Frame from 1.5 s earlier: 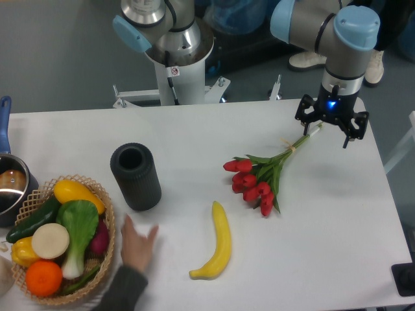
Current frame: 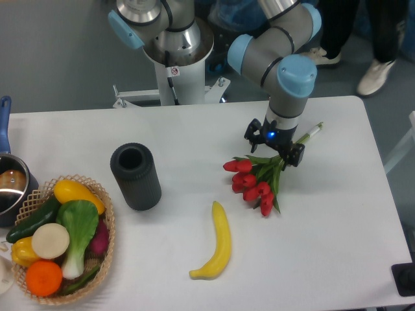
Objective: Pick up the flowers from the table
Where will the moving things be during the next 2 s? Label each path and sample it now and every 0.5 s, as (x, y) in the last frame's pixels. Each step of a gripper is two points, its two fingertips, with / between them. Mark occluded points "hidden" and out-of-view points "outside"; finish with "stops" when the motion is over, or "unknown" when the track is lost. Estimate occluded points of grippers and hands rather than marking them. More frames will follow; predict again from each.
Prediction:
red tulip bouquet: (265, 175) (264, 172) (263, 169) (275, 169) (287, 168)
gripper: (284, 167)/(255, 151) (271, 174)/(245, 157) (263, 170)/(262, 169) (280, 169)/(279, 168) (294, 169)/(291, 168)

